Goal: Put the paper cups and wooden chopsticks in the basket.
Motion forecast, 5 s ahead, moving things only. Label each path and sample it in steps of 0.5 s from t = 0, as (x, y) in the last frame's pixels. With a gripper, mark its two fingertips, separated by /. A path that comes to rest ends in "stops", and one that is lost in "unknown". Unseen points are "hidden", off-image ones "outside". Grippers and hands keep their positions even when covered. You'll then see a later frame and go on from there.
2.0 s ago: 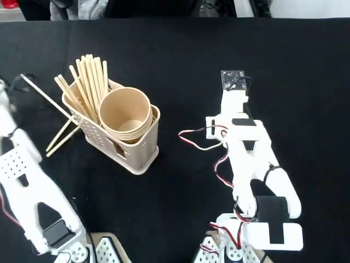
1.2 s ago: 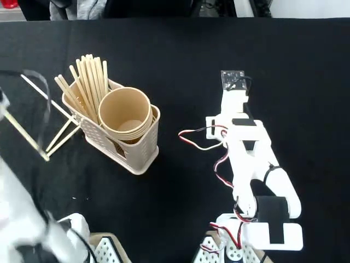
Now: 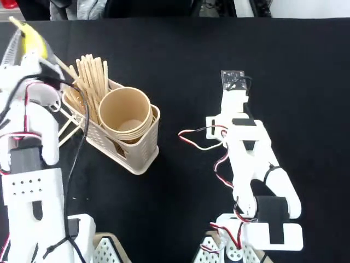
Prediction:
wooden chopstick: (50, 54) (69, 59) (90, 92) stops
wooden chopstick: (55, 104) (55, 104) (55, 104) (55, 104) (54, 101) (39, 100) (11, 89) (10, 105) (14, 110) (37, 47) (58, 47)
left gripper: (19, 28)/(24, 24) (45, 25)/(51, 21) (19, 32)/(42, 27) (7, 61)/(26, 57) (21, 85)/(34, 78) (24, 83)/(27, 81) (0, 72)/(0, 70) (0, 72)/(0, 70) (0, 68)/(0, 66) (20, 22)/(26, 18) (34, 18)/(40, 15)

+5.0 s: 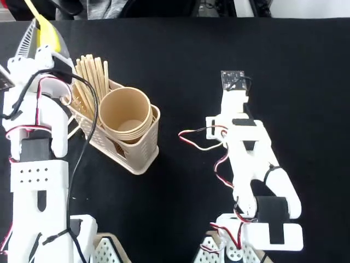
wooden chopstick: (58, 47) (66, 57) (74, 72) (84, 99) stops
wooden chopstick: (73, 117) (73, 117) (73, 117) (73, 117) (73, 117) (73, 117) (73, 117) (73, 115) (65, 115) (46, 133) (28, 166)
wooden chopstick: (80, 127) (80, 127) (80, 127) (80, 127) (80, 127) (80, 127) (80, 127) (79, 123) (74, 119) (71, 116) (71, 116)
left gripper: (34, 18)/(40, 15) (39, 20)/(46, 16) (35, 27)/(41, 21) (2, 60)/(6, 53) (14, 122)/(33, 122) (35, 134)/(51, 140) (51, 137)/(63, 145) (53, 137)/(62, 143) (46, 144)/(54, 148) (31, 167)/(39, 170) (20, 200)/(33, 201)

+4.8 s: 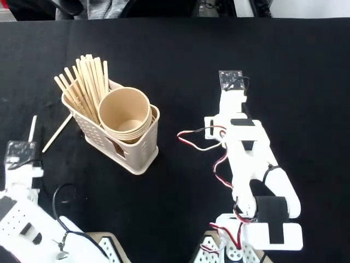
wooden chopstick: (27, 159) (31, 175) (31, 175) (31, 175) hidden hidden hidden (28, 62) (47, 56) (74, 72) (89, 93)
left gripper: (16, 195)/(26, 196) (25, 207)/(44, 208) (16, 178)/(35, 175) (14, 155)/(31, 151) (23, 141)/(35, 139) (20, 134)/(27, 133) (7, 125)/(10, 125) (0, 72)/(0, 70) (18, 29)/(23, 26) (28, 33)/(46, 27) (21, 77)/(47, 72)

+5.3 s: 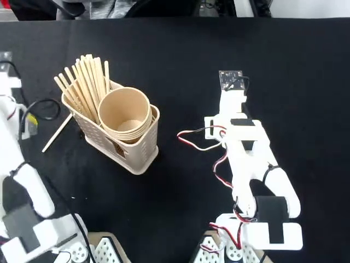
wooden chopstick: (71, 116) (71, 116) (69, 116) (60, 113) (46, 150) (38, 165) (37, 165) hidden hidden hidden hidden
left gripper: (14, 122)/(36, 123) (37, 135)/(56, 137) (47, 130)/(60, 132) (47, 137)/(55, 139) (35, 178)/(50, 181) (31, 168)/(51, 172) (34, 139)/(53, 143) (41, 126)/(51, 128) (44, 125)/(48, 126) (31, 112)/(34, 112) (16, 96)/(17, 95)

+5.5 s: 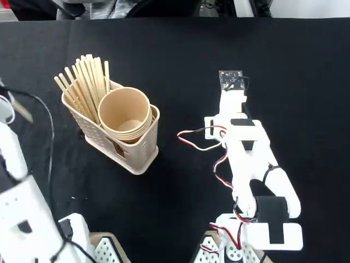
wooden chopstick: (3, 94) (47, 39) (71, 51) (78, 65) (82, 80) (86, 93) stops
left gripper: (0, 79)/(0, 77) (9, 3)/(16, 3) (48, 18)/(56, 15) (56, 34)/(66, 31) (53, 55)/(74, 50) (47, 77)/(78, 71) (44, 107)/(67, 103) (51, 131)/(65, 129) (56, 151)/(64, 150) (57, 155)/(62, 154) (57, 156)/(62, 155)
right gripper: (226, 116)/(231, 116) (226, 116)/(231, 116) (226, 116)/(231, 116) (226, 116)/(231, 116) (226, 116)/(231, 116) (226, 116)/(231, 116) (225, 116)/(230, 116) (223, 117)/(229, 117) (220, 118)/(225, 118) (208, 123)/(213, 122) (205, 136)/(209, 136)

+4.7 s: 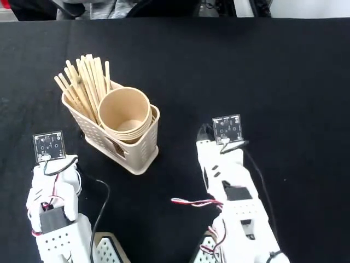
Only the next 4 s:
right gripper: (204, 124)/(208, 124) (205, 142)/(210, 141) (207, 155)/(212, 154) (211, 159)/(215, 158) (218, 157)/(223, 157) (220, 157)/(225, 157) (220, 157)/(225, 157) (220, 157)/(225, 157) (221, 164)/(225, 164)

